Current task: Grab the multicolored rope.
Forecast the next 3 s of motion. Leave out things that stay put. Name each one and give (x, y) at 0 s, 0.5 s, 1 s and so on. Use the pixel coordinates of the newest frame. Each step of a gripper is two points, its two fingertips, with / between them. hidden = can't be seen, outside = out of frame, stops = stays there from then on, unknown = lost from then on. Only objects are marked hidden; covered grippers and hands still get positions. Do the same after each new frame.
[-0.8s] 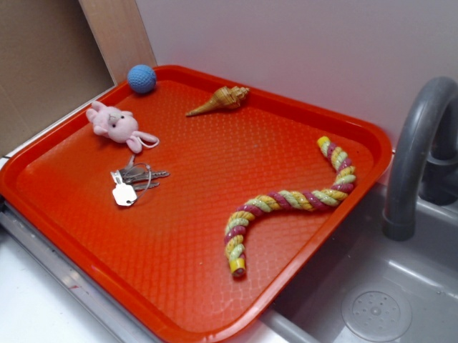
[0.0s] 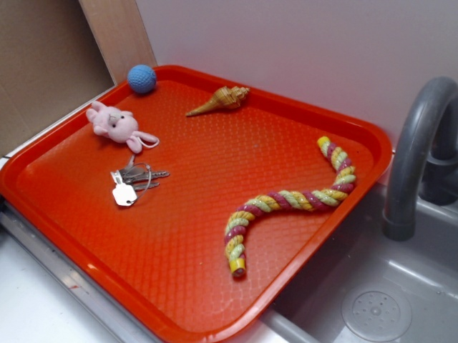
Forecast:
multicolored twisted rope: (292, 199) (292, 199) (292, 199) (292, 199) (292, 199) (287, 202) (266, 186)
robot's right gripper: outside (80, 53)/(103, 60) (163, 129)/(191, 150) (194, 180)/(228, 212) (231, 211)/(266, 244) (240, 222)/(259, 241) (214, 188)/(230, 202)

